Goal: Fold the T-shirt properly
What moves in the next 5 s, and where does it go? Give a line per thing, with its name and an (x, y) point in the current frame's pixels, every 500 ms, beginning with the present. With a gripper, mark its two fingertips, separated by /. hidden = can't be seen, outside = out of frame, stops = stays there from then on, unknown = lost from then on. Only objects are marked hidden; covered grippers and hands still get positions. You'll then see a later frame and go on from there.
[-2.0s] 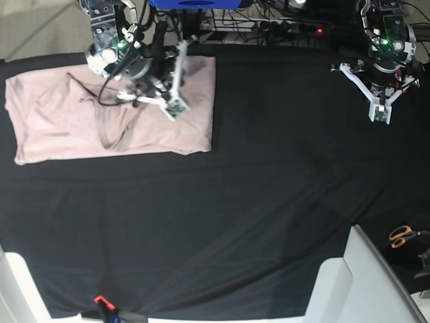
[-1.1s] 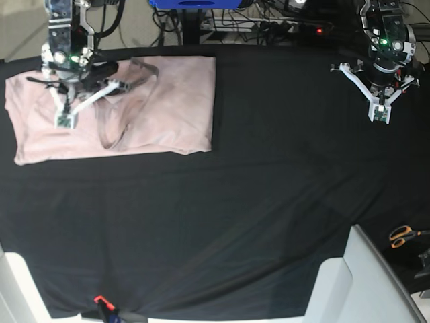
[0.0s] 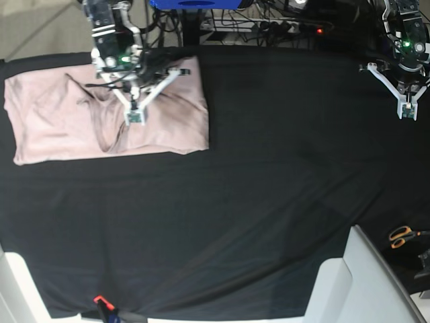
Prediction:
robot's left gripper: (395, 94)/(395, 94) (394, 91)/(394, 91) (394, 91)/(394, 91) (394, 95)/(394, 95) (394, 95)/(394, 95) (390, 95)/(390, 95) (361, 89)/(360, 89) (361, 89)/(361, 89) (356, 90)/(356, 90) (301, 95)/(274, 93) (242, 97)/(218, 89)
robot's right gripper: (151, 91)/(147, 91) (154, 88)/(150, 88) (116, 91)/(113, 90) (130, 82)/(126, 82) (115, 83)/(111, 83) (72, 112)/(69, 111) (69, 119)/(65, 118) (109, 114)/(105, 114) (80, 121)/(77, 120) (52, 126)/(48, 125) (52, 113)/(48, 112)

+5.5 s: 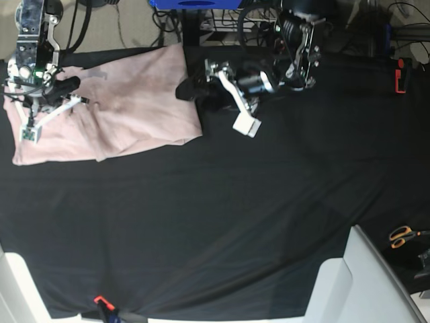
pink T-shirt: (104, 107) (104, 107) (104, 107) (127, 107) (144, 108) (152, 108) stops
robot's left gripper: (209, 106)/(184, 97) (187, 113)/(164, 100) (178, 106)/(176, 105) (210, 112)/(208, 111) (232, 115)/(230, 114) (254, 133)/(229, 111) (348, 162)/(313, 142) (390, 125)/(354, 109) (389, 125)/(353, 109) (381, 124)/(345, 108) (375, 124)/(339, 106)
robot's right gripper: (51, 114)/(48, 113) (50, 114)/(47, 113) (50, 114)/(46, 113) (50, 114)/(47, 113) (51, 113)/(48, 112) (64, 117)/(61, 116) (63, 139)/(32, 144) (34, 131)/(12, 120) (56, 125)/(34, 115) (79, 125)/(55, 118) (86, 125)/(64, 119)

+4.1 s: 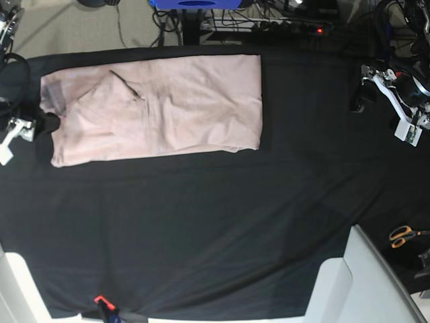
pink T-shirt: (155, 108) (155, 108) (155, 108) (153, 108) (156, 110) (178, 108) (192, 107) (196, 107) (199, 106) stops
robot's left gripper: (389, 125)/(353, 109) (377, 124)/(341, 106) (375, 124)/(339, 106) (374, 115)/(339, 99) (423, 80)/(398, 71) (406, 68)/(405, 68) (407, 69)/(407, 69) (404, 63)/(404, 63) stops
robot's right gripper: (59, 125)/(37, 115) (81, 124)/(57, 118) (86, 126)/(65, 121) (77, 126)/(75, 125) (69, 148)/(67, 148) (139, 135)/(136, 135) (201, 122)/(199, 122) (211, 119)/(209, 119) (211, 119)/(208, 119) (223, 111)/(220, 111) (239, 114)/(218, 117)

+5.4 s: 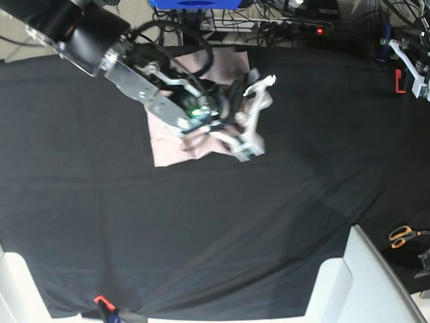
pink T-shirt: (201, 106) (197, 105) (197, 105) (197, 105) (197, 105) (196, 105) (195, 105) (200, 108) (216, 119) (219, 128) (219, 138)
robot's left gripper: (402, 68)/(401, 68) (397, 68)/(397, 68) (373, 70)/(373, 69) (339, 91)/(334, 88) (301, 99)/(273, 86) (262, 105)/(232, 92) (234, 111)/(209, 98) (216, 103)/(213, 101) (228, 127)/(228, 122) (233, 173)/(234, 169) (214, 172)/(215, 168)
robot's right gripper: (266, 100)/(243, 111) (194, 131)/(193, 131) (170, 124)/(170, 125) (177, 129)/(176, 130) (134, 123)/(132, 123) (131, 116)/(130, 116) (130, 116)/(129, 116) (113, 120)/(112, 120) (91, 117)/(90, 117) (91, 115)/(90, 115) (86, 114)/(85, 114)

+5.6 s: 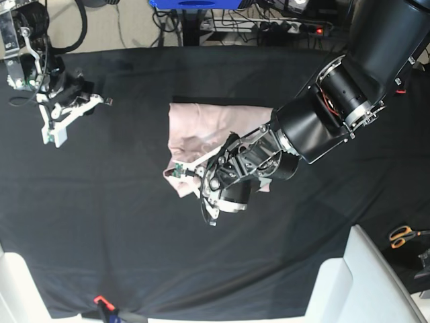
robot's left gripper: (216, 177)/(217, 173) (214, 211)/(222, 173) (229, 205)/(229, 205) (243, 120)/(243, 120) (245, 135)/(245, 135) (260, 101)/(260, 101) (306, 148)/(306, 148) (389, 81)/(388, 81) (387, 70)/(387, 70) (363, 71)/(363, 70) outside
robot's right gripper: (91, 115)/(90, 115) (91, 114)/(90, 114) (93, 108)/(92, 108) (166, 110)/(165, 110) (166, 102)/(165, 103) (164, 98)/(163, 99) (179, 97)/(178, 97) (215, 118)/(214, 118) (188, 130)/(187, 131) (178, 123)/(177, 123) (124, 10)/(123, 10)

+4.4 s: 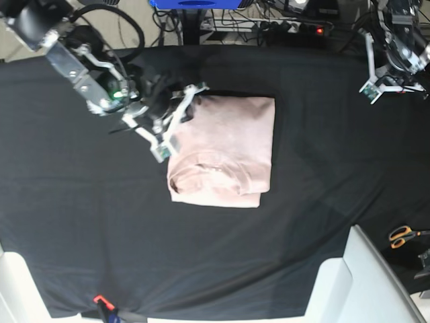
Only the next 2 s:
robot's left gripper: (381, 74)/(381, 74) outside outside (276, 4)/(275, 4) (276, 8)/(276, 8)
robot's right gripper: (189, 120)/(188, 121) (138, 22)/(137, 22) outside outside outside

